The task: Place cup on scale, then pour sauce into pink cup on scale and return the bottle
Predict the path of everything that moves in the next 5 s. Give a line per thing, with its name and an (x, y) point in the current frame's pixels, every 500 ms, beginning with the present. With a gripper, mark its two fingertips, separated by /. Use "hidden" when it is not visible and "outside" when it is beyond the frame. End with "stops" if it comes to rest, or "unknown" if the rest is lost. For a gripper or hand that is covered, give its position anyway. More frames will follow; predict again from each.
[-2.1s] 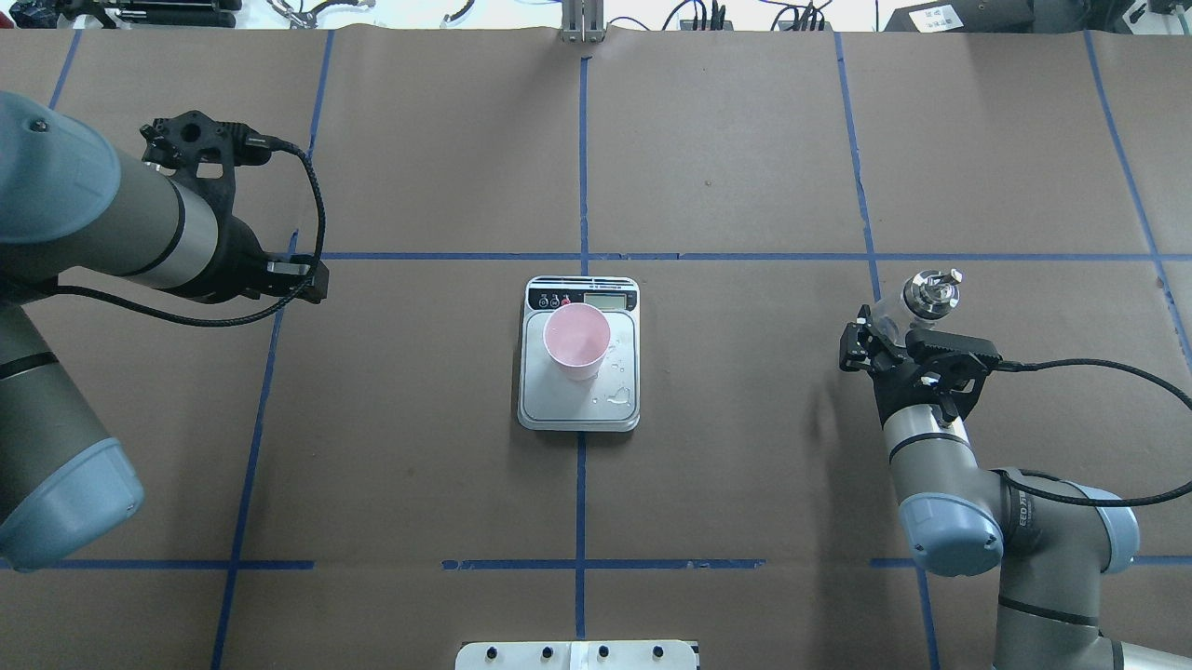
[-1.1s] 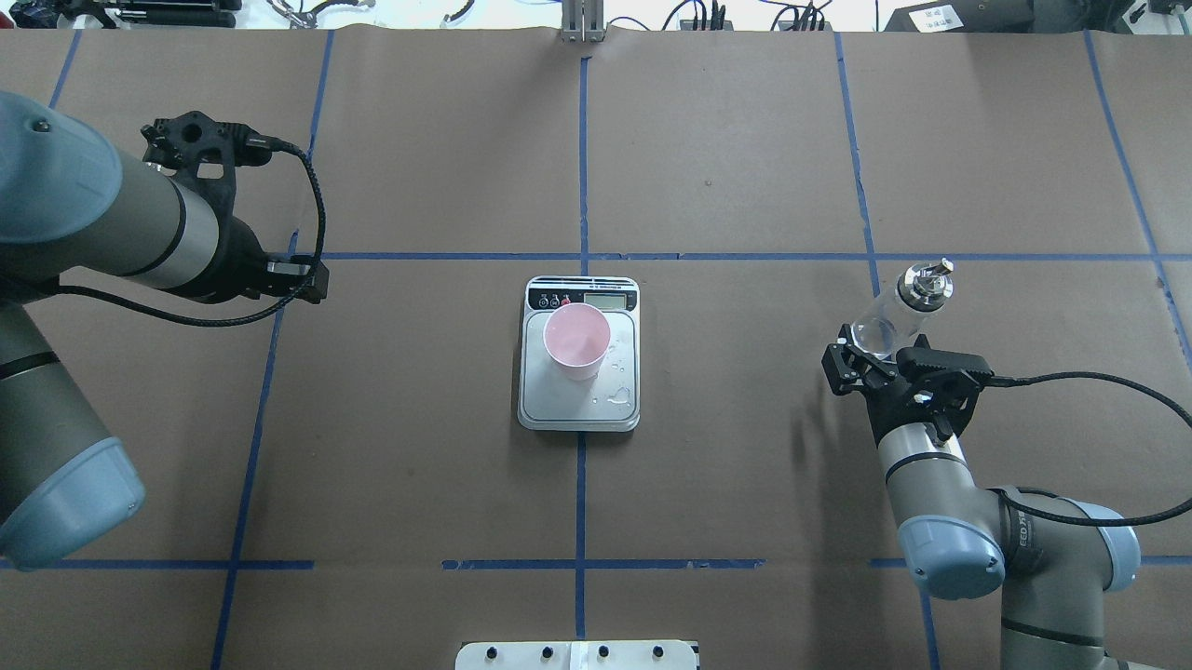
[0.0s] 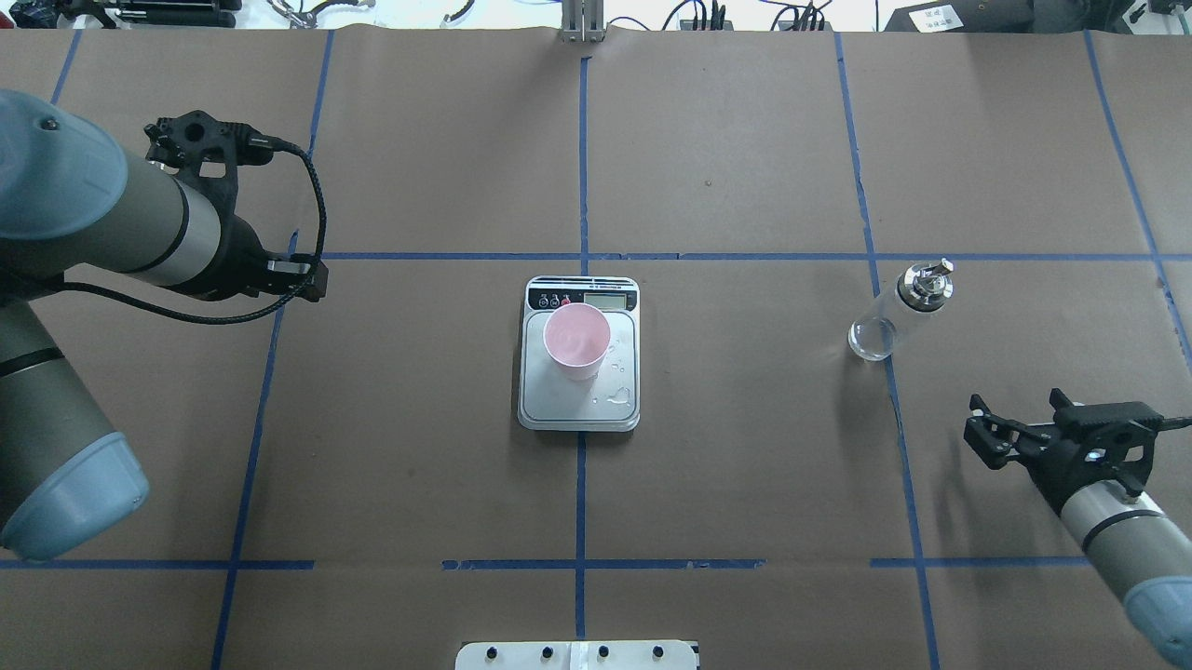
robot's left gripper: (258, 286)/(313, 291) (225, 243)/(281, 251) (117, 144)/(169, 157) outside outside outside outside outside outside outside outside
robot's right gripper: (977, 397)/(1051, 392) (1083, 329)/(1158, 316) outside outside outside outside outside outside outside outside outside

